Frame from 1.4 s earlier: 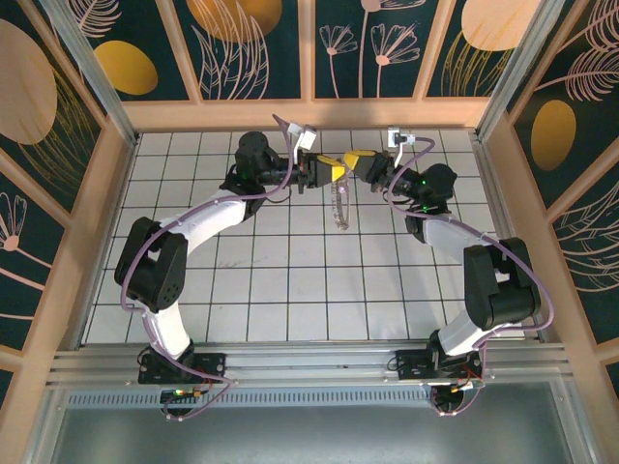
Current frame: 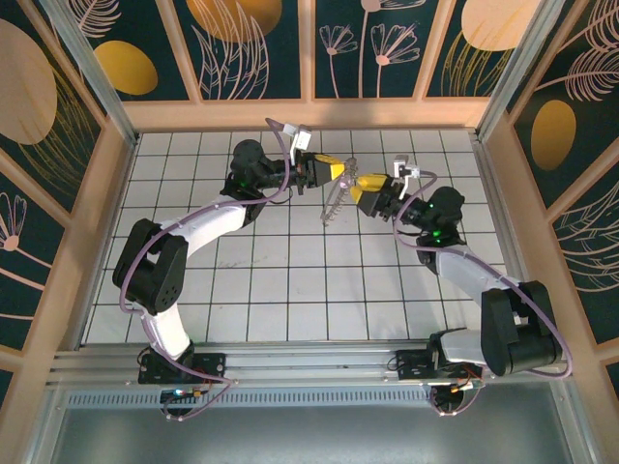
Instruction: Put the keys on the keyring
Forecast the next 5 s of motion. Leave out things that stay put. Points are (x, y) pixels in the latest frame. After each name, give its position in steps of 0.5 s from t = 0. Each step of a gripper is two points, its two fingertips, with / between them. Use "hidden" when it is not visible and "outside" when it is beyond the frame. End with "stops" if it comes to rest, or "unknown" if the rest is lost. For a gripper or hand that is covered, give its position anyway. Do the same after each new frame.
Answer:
metal keyring plate with small rings: (339, 191) (339, 194) (338, 192) (339, 192) (340, 193) (339, 195) (338, 194) (341, 194) (343, 194) (346, 188) (348, 181)
key with pink tag: (344, 182) (345, 180) (342, 180) (342, 178) (347, 174) (349, 170) (348, 167) (348, 168) (350, 168) (354, 168) (358, 167)
robot's left gripper: (343, 166)/(343, 166) (343, 166)/(343, 167) (343, 166)/(343, 166) (342, 166)/(342, 166) (342, 164)/(342, 164) (340, 165)/(340, 165) (339, 167)/(339, 167) (339, 166)/(340, 167) (340, 168)/(340, 168) (340, 167)/(341, 168) (328, 156)/(336, 166)
robot's right gripper: (353, 188)/(359, 179) (344, 188)/(350, 178) (340, 184)/(342, 182) (342, 184)/(342, 183) (350, 182)/(350, 182) (352, 173)/(352, 173) (347, 170)/(347, 170) (353, 171)/(353, 171) (348, 171)/(349, 171) (352, 169)/(352, 169) (357, 165)/(357, 165)

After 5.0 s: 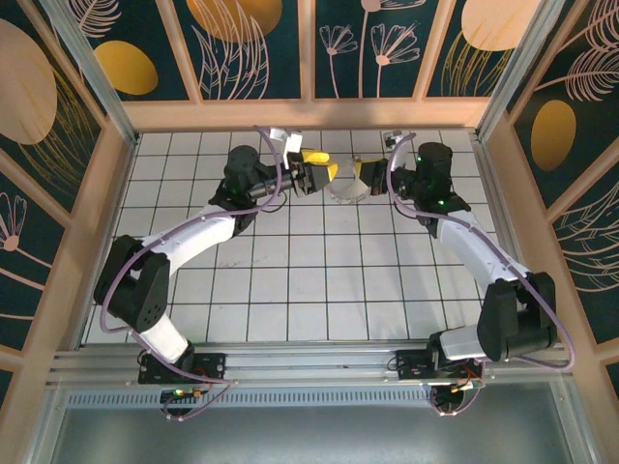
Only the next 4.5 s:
metal keyring plate with small rings: (348, 181) (343, 184) (338, 187) (333, 197) (329, 214) (328, 220) stops
key with pink tag: (358, 167) (354, 183) (350, 199) (344, 220) (337, 243) (332, 254) stops
robot's left gripper: (328, 157)/(336, 166) (306, 148)/(320, 157) (302, 147)/(317, 156) (302, 148)/(318, 158) (302, 153)/(319, 162) (296, 159)/(315, 169) (229, 175)/(263, 180) (153, 208)/(192, 199) (165, 224)/(200, 218) (164, 210)/(199, 205)
robot's right gripper: (357, 165)/(357, 165) (344, 156)/(344, 156) (344, 180)/(344, 180) (345, 217)/(345, 217) (334, 238)/(334, 238) (335, 223)/(354, 221) (403, 168)/(434, 178) (430, 204)/(463, 216) (422, 211)/(455, 218) (420, 209)/(453, 215)

